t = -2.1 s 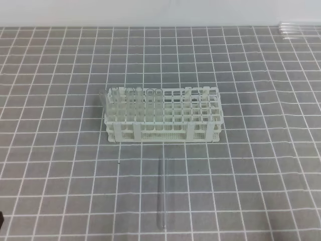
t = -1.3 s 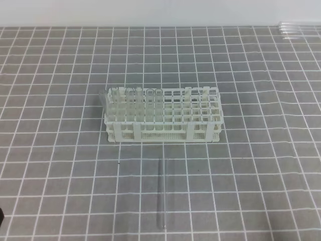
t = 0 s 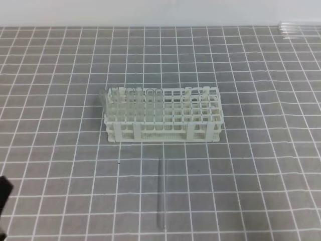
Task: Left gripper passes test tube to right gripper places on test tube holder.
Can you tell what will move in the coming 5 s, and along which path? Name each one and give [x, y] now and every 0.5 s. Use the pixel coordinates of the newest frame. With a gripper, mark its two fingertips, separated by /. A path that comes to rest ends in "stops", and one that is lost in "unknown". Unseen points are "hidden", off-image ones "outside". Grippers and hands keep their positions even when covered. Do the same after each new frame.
clear glass test tube: [163, 193] [163, 193] [163, 193] [163, 193] [163, 193] [163, 193] [168, 191] [176, 187] [184, 183] [197, 137] [140, 137]
left gripper: [4, 177]/[12, 186] [36, 160]/[42, 185] [123, 178]/[119, 210] [147, 188]/[160, 210] [153, 198]/[181, 209] [156, 210]/[180, 218] [157, 213]/[177, 220] [160, 213]/[175, 219] [162, 212]/[173, 217] [177, 150]/[187, 155] [132, 171]/[143, 178]
right gripper: outside [310, 204]/[313, 193] [310, 203]/[313, 192] [310, 204]/[312, 193] [310, 203]/[312, 192] [311, 200]/[313, 188] [311, 200]/[313, 188] [310, 200]/[313, 189] [310, 201]/[312, 189] [301, 212]/[303, 200] [260, 172]/[262, 160]

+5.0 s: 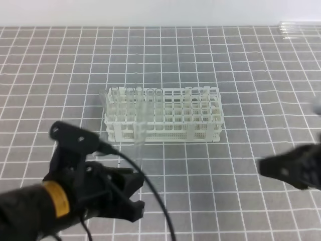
clear glass test tube: [140, 137] [137, 129] [134, 120] [142, 117] [146, 112] [134, 127] [149, 142] [147, 137] [153, 139] [155, 138] [157, 138]
left gripper: [132, 171]/[143, 178] [132, 159]/[143, 165] [132, 146]/[144, 152] [139, 142]/[150, 148] [142, 135]/[154, 143] [134, 146]/[146, 153] [144, 158]/[154, 166] [145, 158]/[158, 167] [150, 160]/[162, 167] [150, 160]/[163, 167] [148, 157]/[162, 168]
right gripper: [260, 172]/[262, 160] [236, 156]/[241, 145] [213, 141]/[219, 131] [192, 129]/[203, 118] [145, 102]/[176, 81] [132, 101]/[162, 82] [125, 113]/[154, 93] [126, 104]/[156, 86] [126, 104]/[153, 89] [129, 102]/[145, 92] [129, 101]/[140, 94]

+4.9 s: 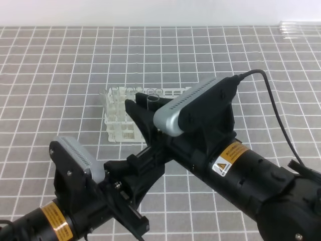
clear glass test tube: [154, 139] [168, 135] [187, 142] [196, 149] [203, 142] [215, 129] [227, 117] [215, 103] [187, 90] [176, 95] [172, 99]
left gripper: [149, 159]/[164, 168] [146, 152]/[158, 168] [80, 167]/[90, 182] [40, 201]/[51, 213] [44, 217]/[54, 229] [44, 219]/[54, 231] [45, 221]/[55, 233] stops
right gripper: [126, 102]/[137, 95] [140, 97]/[151, 90] [157, 106]/[168, 98] [165, 113]/[175, 105] [172, 104]/[183, 96] [186, 88]/[197, 81] [199, 71]/[211, 65] [192, 58]/[203, 52] [171, 46]/[181, 42] [163, 55]/[172, 51] [158, 60]/[167, 56]

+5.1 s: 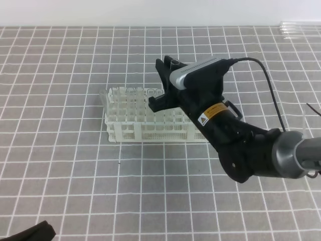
clear glass test tube: [172, 99] [170, 99] [168, 100] [166, 102] [166, 106] [166, 109] stops
right gripper: [157, 61]/[167, 57] [156, 62]/[165, 59] [154, 64]/[163, 61] [154, 62]/[164, 58] [155, 55]/[170, 49] [186, 58]/[196, 51] [268, 123]/[275, 113] [297, 174]/[304, 163] outside outside outside

